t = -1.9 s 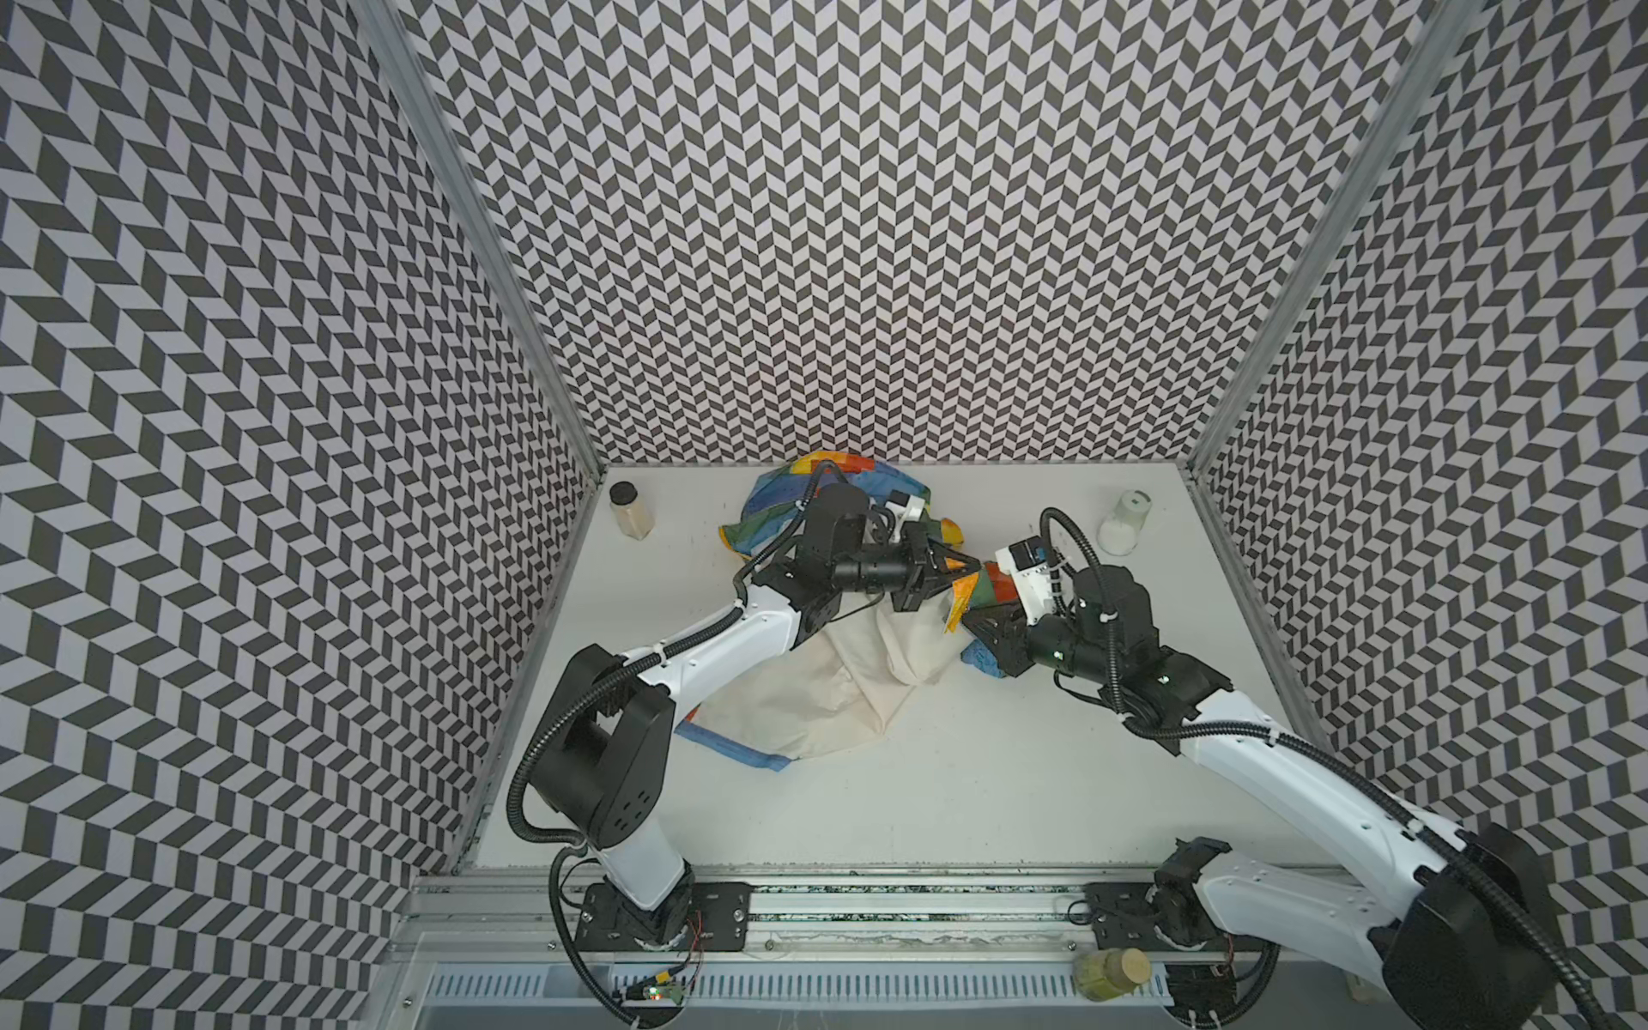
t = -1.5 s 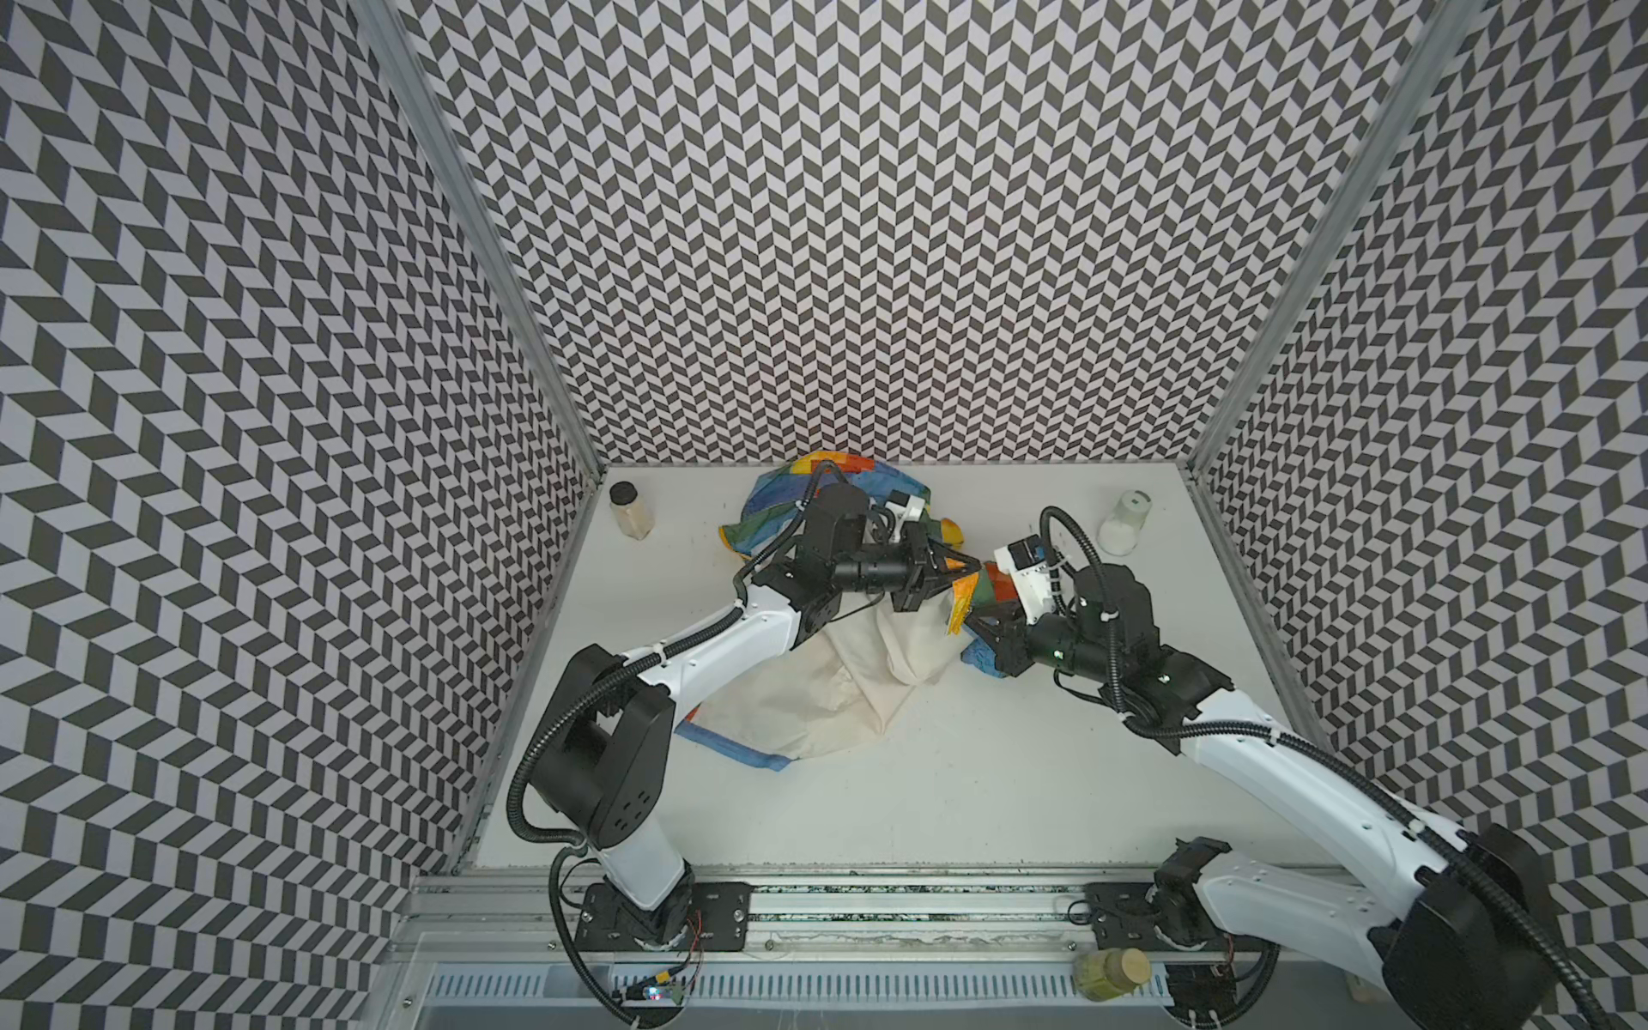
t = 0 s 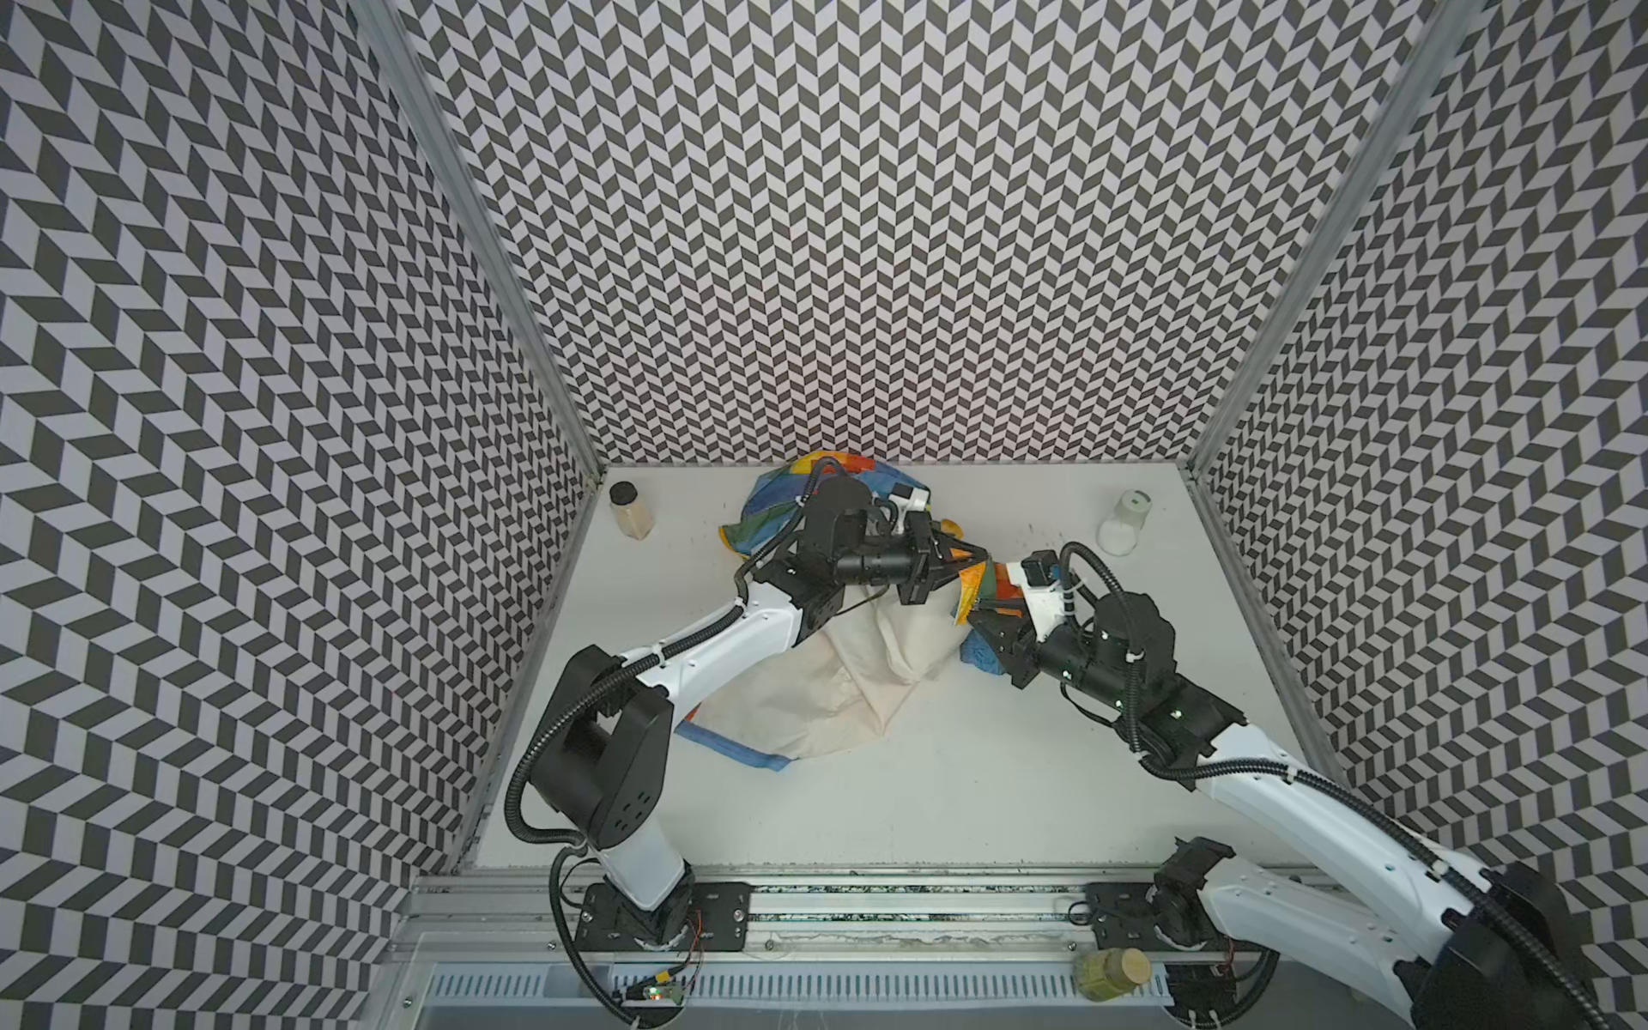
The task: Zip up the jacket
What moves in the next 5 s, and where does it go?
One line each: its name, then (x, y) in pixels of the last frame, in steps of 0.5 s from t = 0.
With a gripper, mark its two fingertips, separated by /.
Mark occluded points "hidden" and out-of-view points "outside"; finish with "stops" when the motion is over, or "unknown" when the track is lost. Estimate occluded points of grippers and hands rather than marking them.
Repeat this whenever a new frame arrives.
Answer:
multicoloured jacket with cream lining: (850, 615) (850, 615) (850, 615) (850, 615) (851, 615) (852, 614) (852, 611) (848, 610) (867, 615) (885, 622) (883, 626)
robot's left gripper: (987, 556)/(987, 555) (989, 558)/(990, 557) (991, 560)/(992, 559) (995, 552)/(995, 551) (998, 545)/(998, 544) (992, 536)/(992, 535) (973, 512)/(973, 511) (959, 503)/(959, 502) (946, 514)/(946, 513) (924, 563)/(924, 562) (904, 633)/(904, 632)
robot's right gripper: (967, 614)/(976, 606) (968, 612)/(977, 605) (972, 603)/(976, 599) (972, 604)/(972, 604) (962, 619)/(962, 619) (962, 633)/(984, 619) (957, 646)/(984, 653) (937, 632)/(978, 655) (958, 593)/(958, 593) (1006, 587)/(1006, 587) (1021, 654)/(1021, 654)

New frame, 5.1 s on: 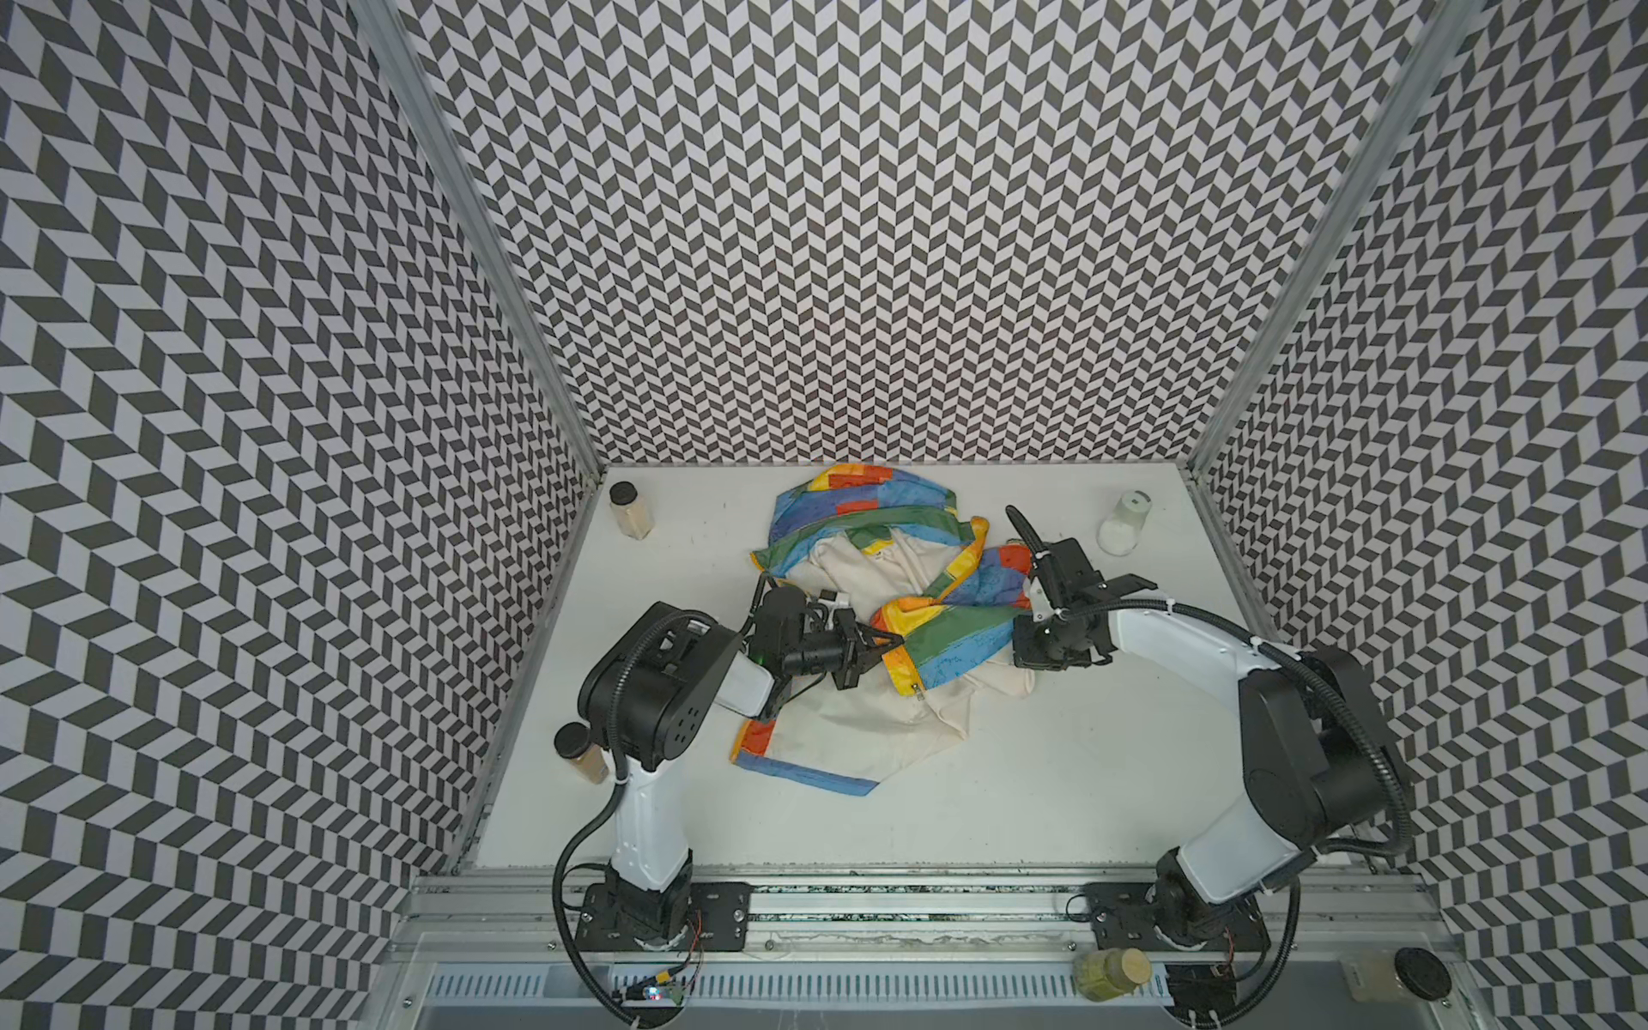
robot's left gripper: (902, 642)/(902, 641) (899, 676)/(907, 655) (911, 689)/(918, 676) (916, 680)/(918, 677) (930, 649)/(930, 648) (944, 612)/(945, 612) (955, 578)/(955, 578) stops
robot's right gripper: (1020, 655)/(1020, 655) (1009, 664)/(1010, 664) (1009, 664)/(1010, 664) (1001, 663)/(1017, 664) (1000, 642)/(1057, 647) (975, 631)/(1000, 648) (953, 610)/(969, 637) (948, 595)/(959, 614) (948, 590)/(954, 598) stops

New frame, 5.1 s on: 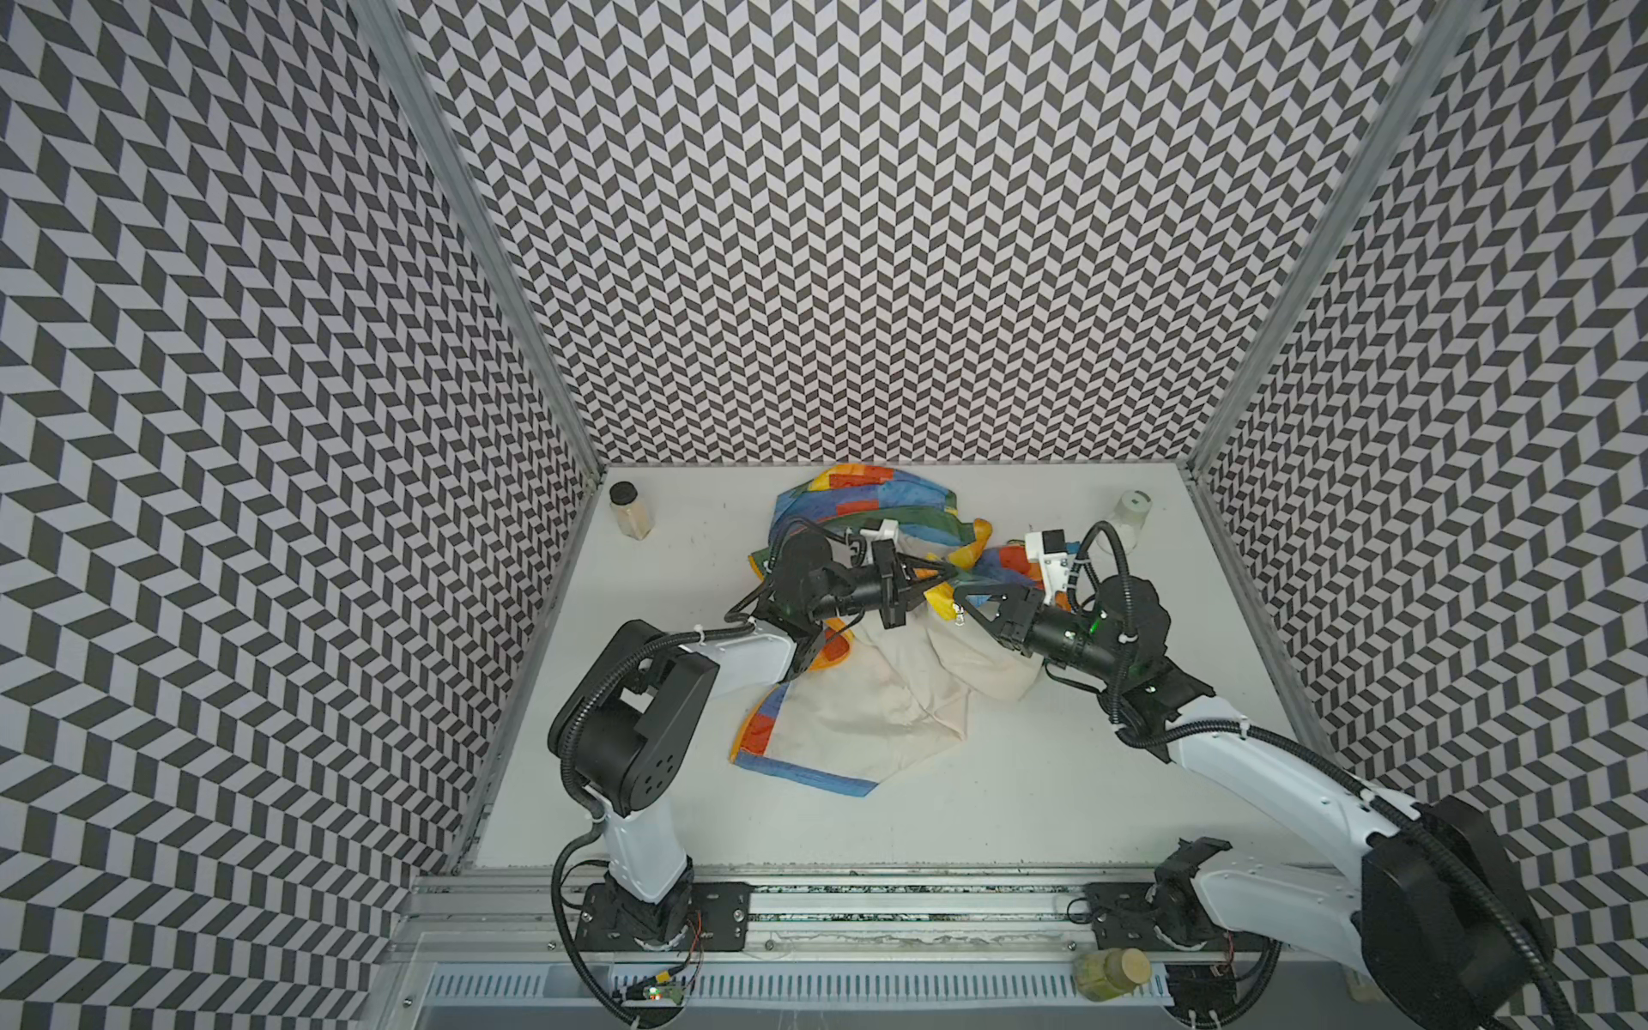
robot's left gripper: (957, 573)/(957, 572) (957, 574)/(957, 573) (957, 574)/(957, 573) (957, 575)/(958, 574) (955, 578)/(955, 577) (955, 581)/(955, 580) (943, 592)/(948, 567) (827, 632)/(849, 604) (745, 715)/(785, 691) (747, 691)/(794, 687) (766, 681)/(797, 683)

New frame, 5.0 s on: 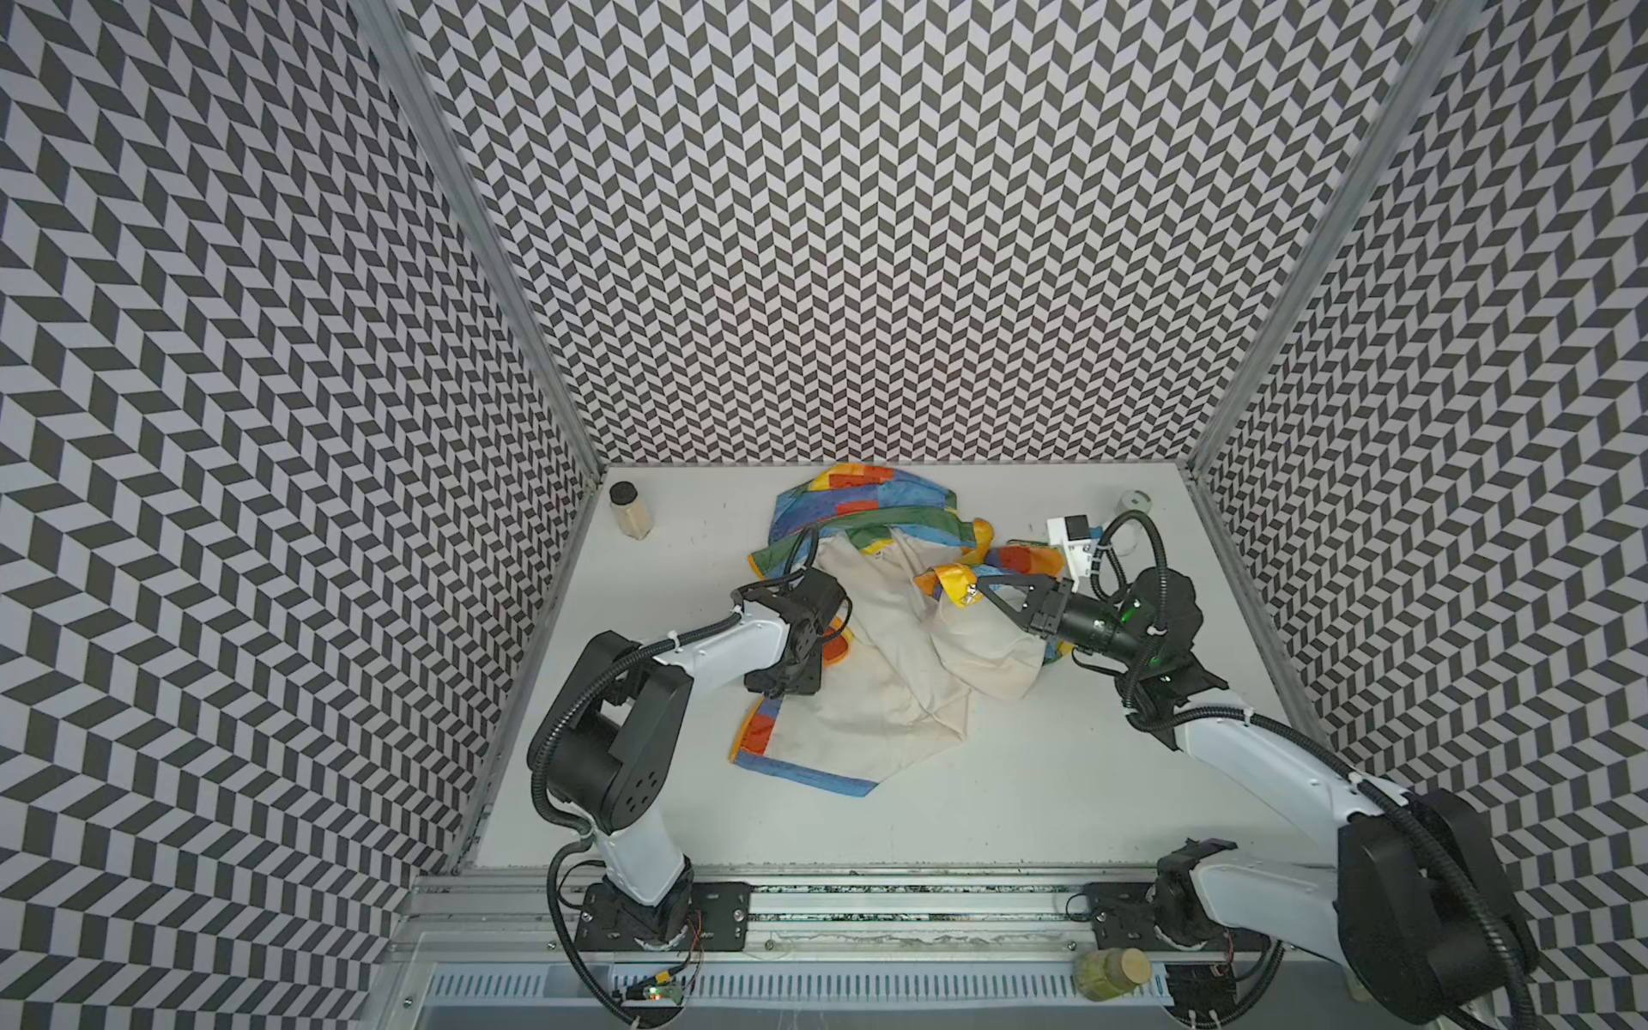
multicoloured jacket with cream lining: (886, 626) (885, 621) (873, 598) stops
robot's left gripper: (766, 681)/(797, 683) (773, 669)/(775, 669) (782, 586)/(784, 586) (871, 664)/(917, 659) (843, 757)/(878, 734) (858, 756)/(890, 736) (849, 747)/(881, 731) (884, 739)/(904, 733) (874, 741)/(875, 741) (824, 740)/(825, 740) (822, 740)/(846, 726)
robot's right gripper: (980, 583)/(980, 583) (988, 580)/(988, 580) (962, 617)/(962, 617) (975, 640)/(975, 640) stops

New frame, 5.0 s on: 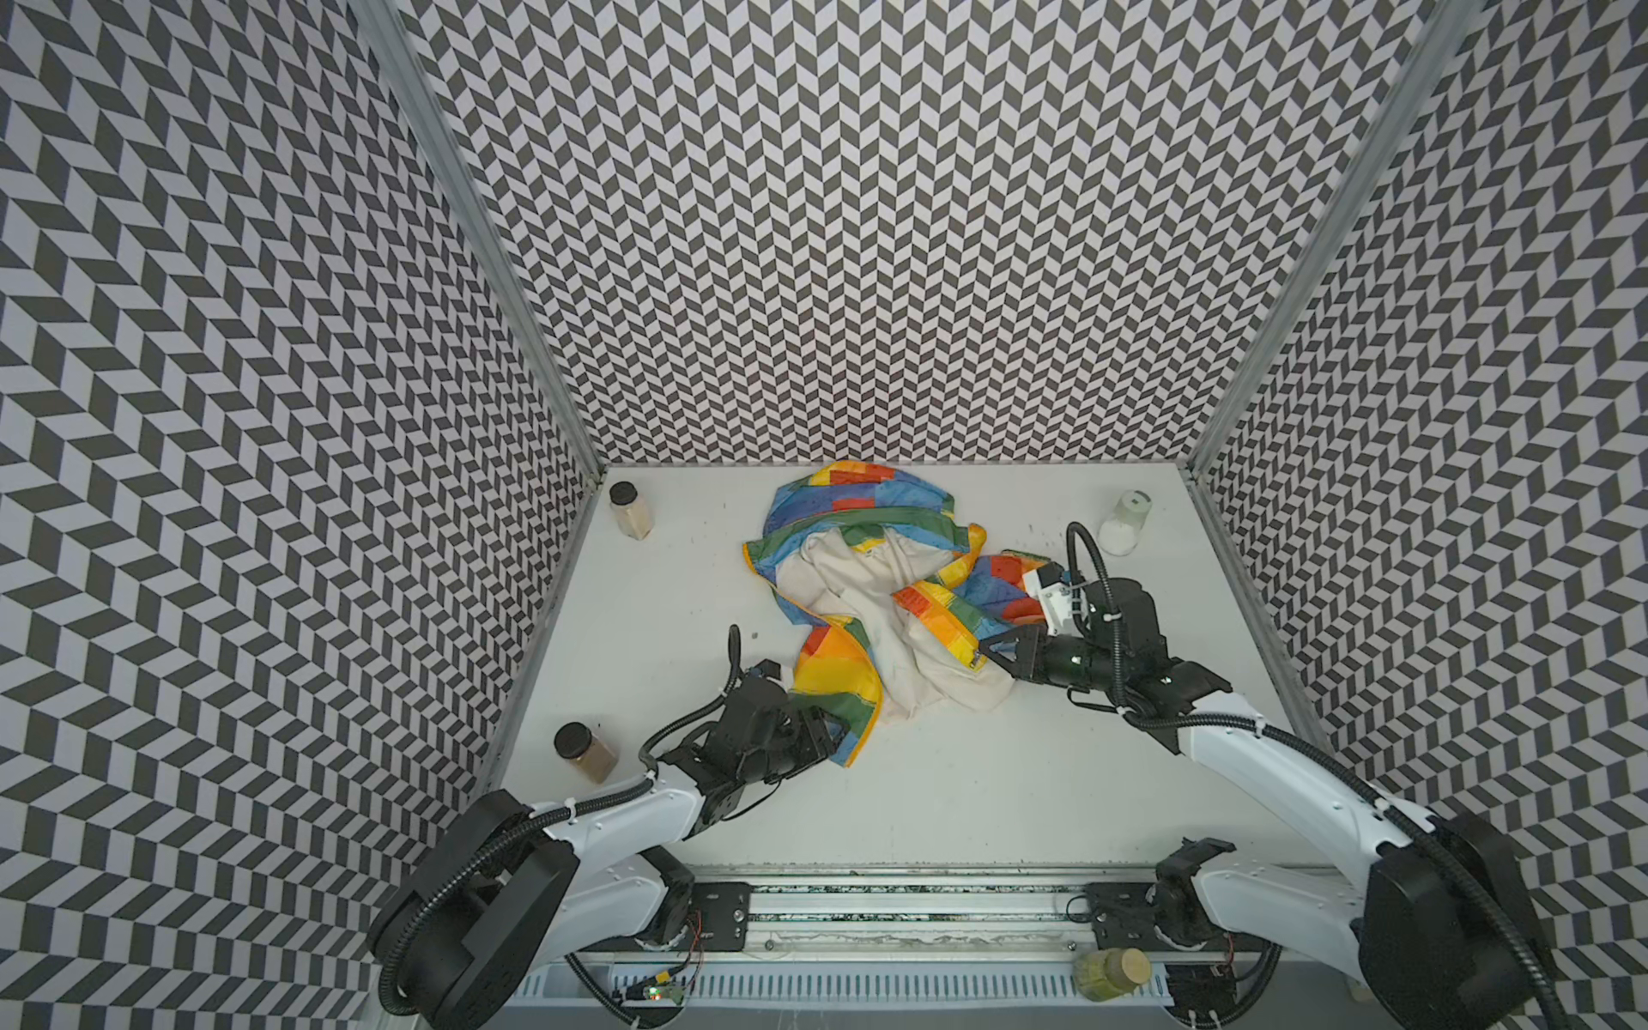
multicoloured jacket with cream lining: (883, 592) (885, 592) (888, 590) (888, 590) (888, 590) (888, 590) (892, 589) (902, 587) (904, 585) (909, 579) (916, 570)
robot's left gripper: (822, 740)/(846, 726) (849, 737)/(876, 726) (879, 735)/(900, 728) (896, 743)/(910, 738) (896, 745)/(904, 741) (903, 743)/(904, 743) (886, 705)/(886, 705) (846, 639)/(847, 639) (823, 620)/(825, 619) (857, 563)/(858, 563) (902, 519)/(903, 519)
robot's right gripper: (980, 645)/(980, 645) (980, 645)/(980, 645) (980, 645)/(980, 645) (980, 644)/(980, 644) (982, 642)/(982, 642) (982, 642)/(982, 642) (988, 641)/(988, 641) (1020, 612)/(1020, 612) (1007, 605)/(1007, 605) (963, 571)/(963, 571) (951, 532)/(951, 532)

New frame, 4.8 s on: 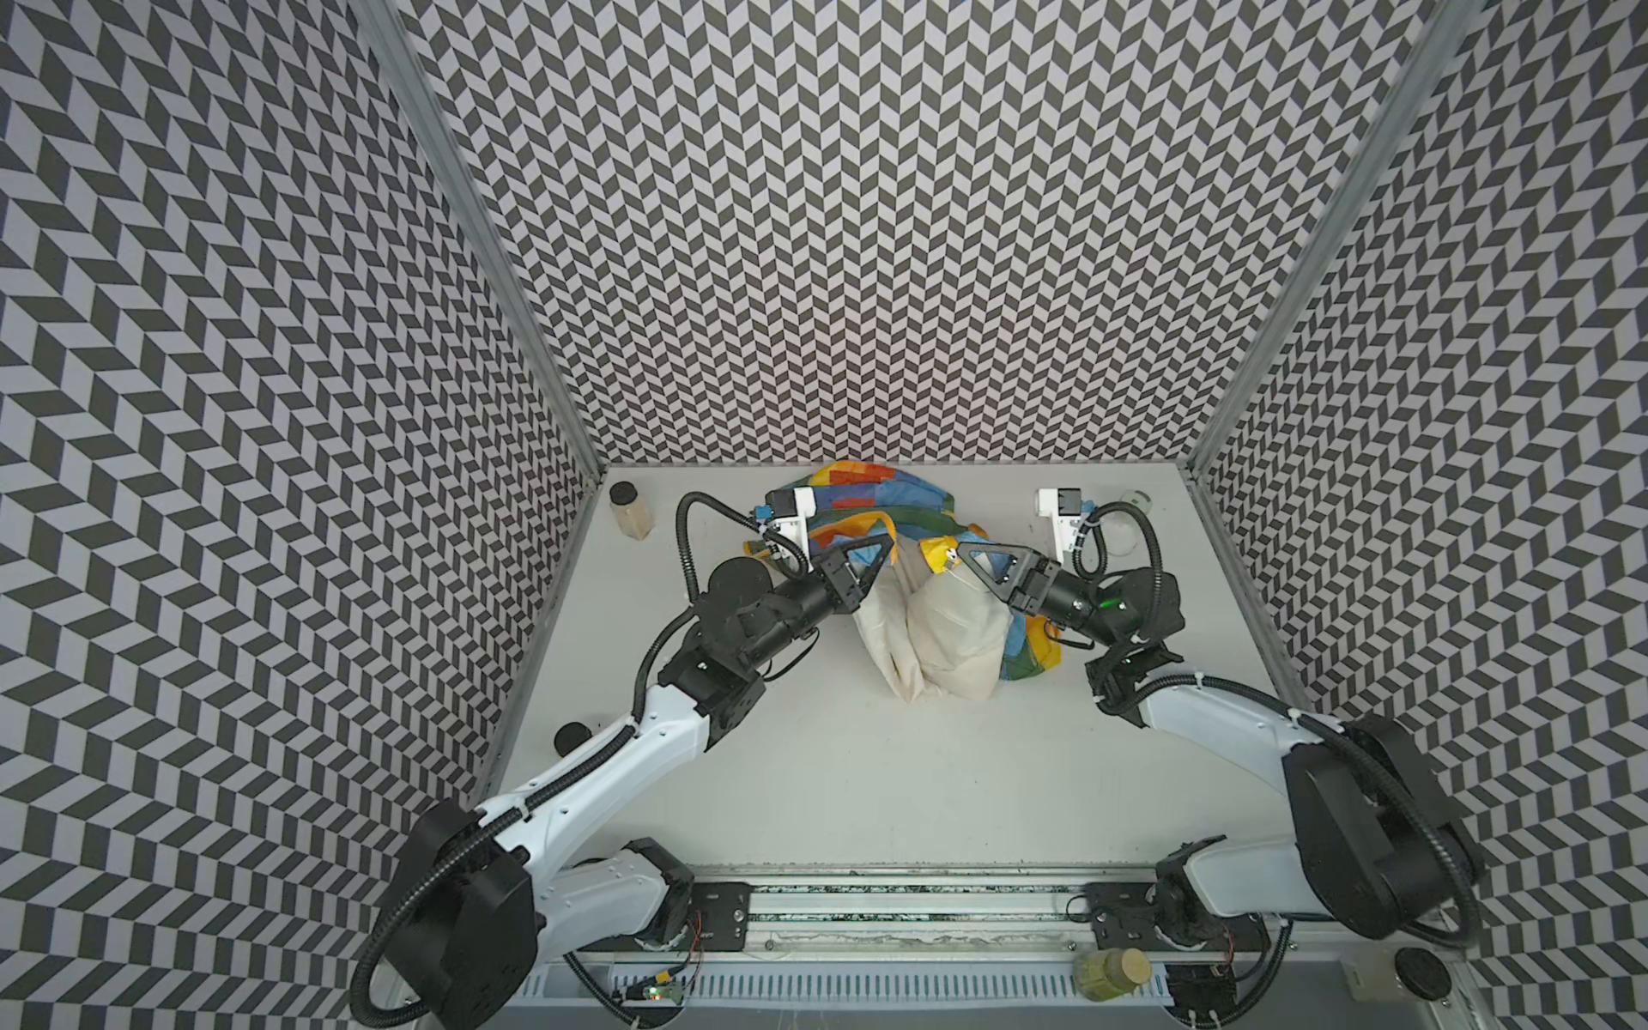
robot's left gripper: (889, 538)/(889, 538) (908, 510)/(908, 510) (928, 492)/(928, 492) (932, 489)/(932, 489) stops
robot's right gripper: (960, 547)/(960, 547) (954, 524)/(954, 524) (959, 515)/(959, 515) (964, 510)/(964, 510) stops

